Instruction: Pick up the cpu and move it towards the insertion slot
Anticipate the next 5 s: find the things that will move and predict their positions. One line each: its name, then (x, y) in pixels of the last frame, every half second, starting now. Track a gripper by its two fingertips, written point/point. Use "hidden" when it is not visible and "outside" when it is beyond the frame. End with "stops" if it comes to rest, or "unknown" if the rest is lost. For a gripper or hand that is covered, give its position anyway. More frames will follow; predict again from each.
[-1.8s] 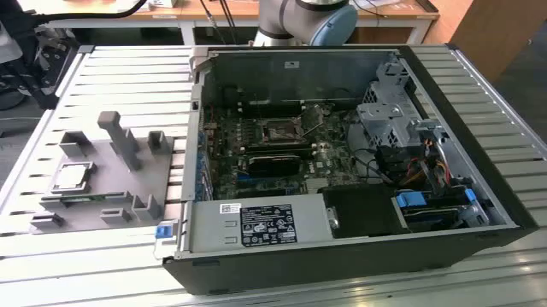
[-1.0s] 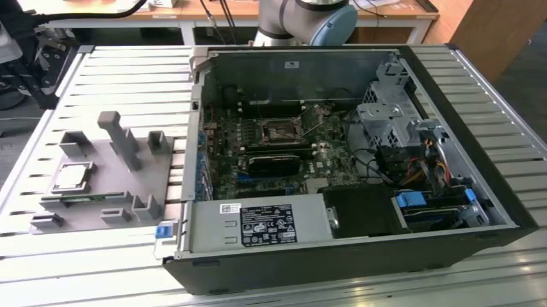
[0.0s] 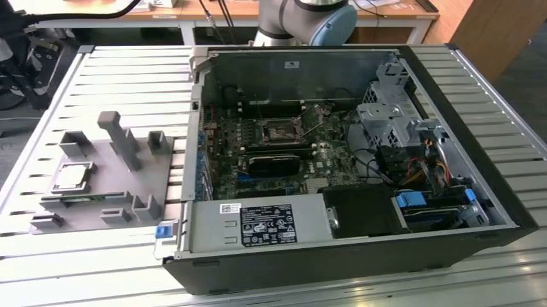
black robot gripper: (0, 107)/(44, 107) (0, 108)/(34, 108) (0, 111)/(24, 110) (0, 114)/(14, 113) (0, 119)/(15, 118) (0, 123)/(19, 121) (0, 126)/(28, 125) (0, 129)/(37, 128) (1, 132)/(42, 131) (2, 135)/(45, 134) (2, 138)/(49, 137)

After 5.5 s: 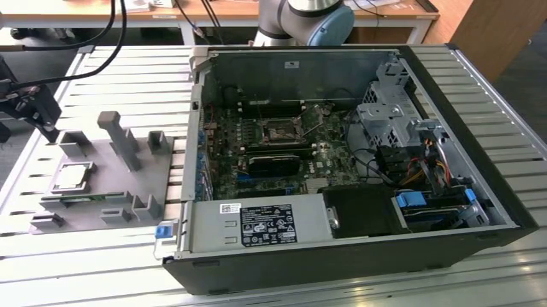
black robot gripper: (3, 141)/(52, 140) (6, 143)/(55, 142) (11, 146)/(59, 145) (16, 149)/(64, 148) (20, 152)/(67, 151) (23, 155)/(69, 154) (26, 158)/(72, 157) (29, 161)/(74, 159) (31, 163)/(76, 161) (33, 165)/(77, 163) (35, 167)/(79, 165)

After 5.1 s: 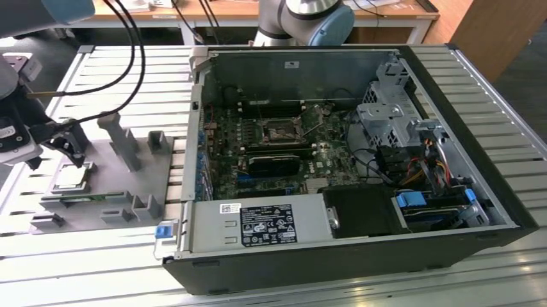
black robot gripper: (35, 167)/(79, 165) (38, 170)/(82, 168) (40, 172)/(84, 170) (43, 174)/(86, 172) (46, 177)/(88, 174) (47, 178)/(89, 176) (49, 178)/(89, 177) (52, 179)/(88, 177) stops

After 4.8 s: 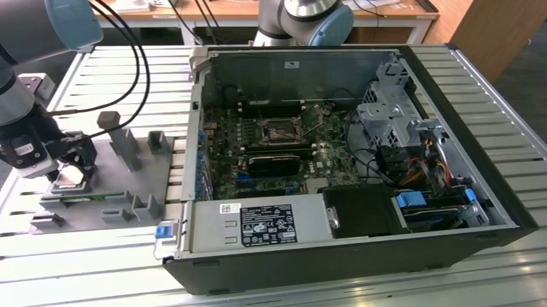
silver square CPU: (71, 177) (70, 177) (70, 177) (69, 177) (69, 176) (68, 175) (66, 173) (65, 172) (64, 171) (62, 169) (60, 167)
black robot gripper: (53, 179)/(88, 177) (54, 179)/(87, 177) (55, 179)/(86, 177) (56, 179)/(85, 177) (55, 179)/(85, 177) (54, 178)/(84, 176) (53, 176)/(83, 174) (52, 175)/(82, 173) (51, 174)/(81, 172) (49, 172)/(80, 170) (47, 170)/(78, 168)

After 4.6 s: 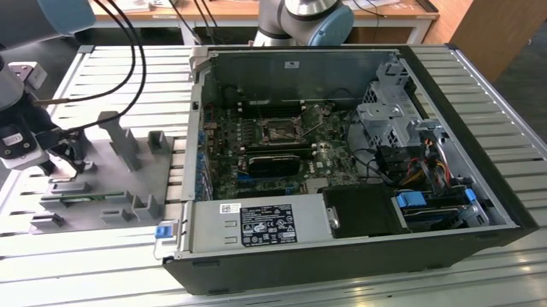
silver square CPU: (62, 169) (59, 167) (57, 164) (54, 162) (52, 159) (48, 156) (45, 152) (41, 148) (37, 144) (34, 140) (30, 137)
black robot gripper: (49, 171)/(79, 170) (47, 169)/(78, 168) (44, 167)/(76, 165) (42, 164)/(73, 163) (39, 162)/(71, 160) (35, 158)/(68, 157) (31, 154)/(65, 153) (27, 150)/(61, 148) (23, 146)/(58, 145) (19, 143)/(55, 141) (15, 139)/(51, 138)

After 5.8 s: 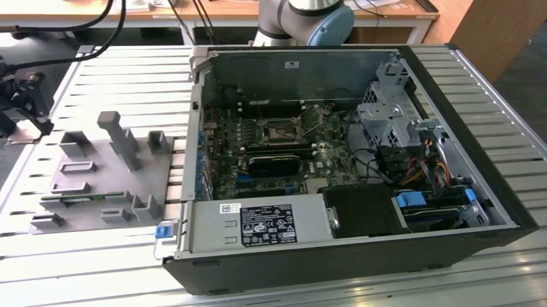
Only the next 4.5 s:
silver square CPU: (25, 131) (20, 127) (15, 122) (10, 116) (5, 111) (2, 105) (0, 101) (0, 100) (2, 100) (10, 100)
black robot gripper: (9, 134)/(46, 132) (3, 129)/(42, 127) (1, 123)/(38, 122) (0, 118)/(33, 116) (0, 113)/(28, 111) (0, 107)/(24, 105) (0, 102)/(21, 101) (0, 101)/(21, 100) (0, 101)/(25, 100) (0, 101)/(33, 100)

